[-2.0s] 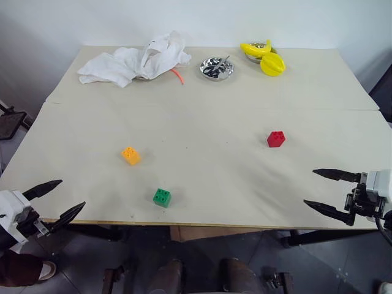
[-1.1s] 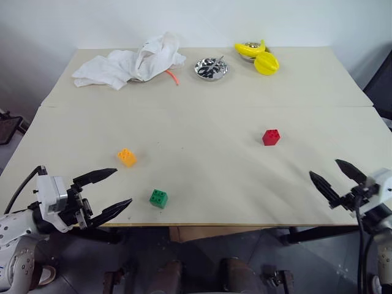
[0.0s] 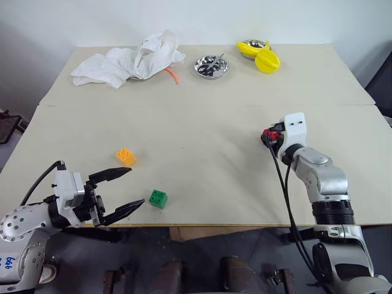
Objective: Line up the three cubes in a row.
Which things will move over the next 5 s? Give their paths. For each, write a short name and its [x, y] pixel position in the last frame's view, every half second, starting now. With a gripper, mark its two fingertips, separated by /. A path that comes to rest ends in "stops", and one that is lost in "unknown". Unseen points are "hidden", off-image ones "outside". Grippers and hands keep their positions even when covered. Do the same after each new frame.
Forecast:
red toy block: [269, 136] [264, 162] [254, 168] [252, 170] [256, 171] [258, 171] [258, 171] [258, 171] [260, 172] stops
green toy block: [158, 198] [157, 199] [156, 200] [157, 199] [161, 198] [163, 196] [163, 196] [163, 196] [189, 181] [221, 165] [224, 171]
orange toy block: [126, 157] [125, 157] [123, 158] [125, 158] [129, 156] [132, 154] [132, 155] [132, 155] [135, 154] stops
left gripper: [132, 169]/[145, 200] [132, 172]/[144, 203] [132, 175]/[144, 206] [112, 176]/[127, 202] [78, 186]/[99, 205] [84, 199]/[104, 217] [120, 195]/[139, 208] [157, 191]/[175, 198] [186, 176]/[198, 187] [222, 159]/[227, 174] [224, 165]/[229, 180]
right gripper: [269, 130]/[261, 135] [262, 154]/[257, 170] [251, 160]/[249, 176] [258, 153]/[258, 175] [282, 150]/[282, 181] [288, 163]/[288, 197] [284, 165]/[285, 200] [280, 167]/[283, 203] [298, 181]/[299, 218] [320, 196]/[318, 235] [318, 198]/[317, 238]

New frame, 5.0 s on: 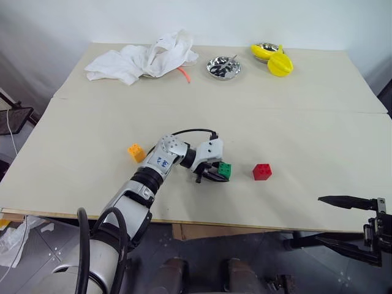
orange toy block: [137, 153] [135, 153] [130, 154] [135, 153] [134, 154] [132, 155] [154, 159] [171, 161] [181, 164] [184, 167] [183, 168]
left gripper: [224, 165]/[229, 180] [225, 160]/[224, 183] [168, 159]/[178, 186] [121, 165]/[141, 182] [107, 149]/[127, 162] [129, 149]/[144, 160] [154, 155]/[162, 166] [172, 156]/[177, 170] [182, 159]/[186, 173] [185, 161]/[189, 177] [179, 153]/[181, 175]
right gripper: [318, 198]/[317, 238] [312, 195]/[310, 233] [288, 181]/[287, 217] [278, 169]/[276, 203] [269, 162]/[268, 197] [279, 167]/[274, 202] [301, 173]/[293, 206] [314, 177]/[306, 211] [319, 181]/[310, 216] [318, 182]/[308, 216] [313, 181]/[304, 215]

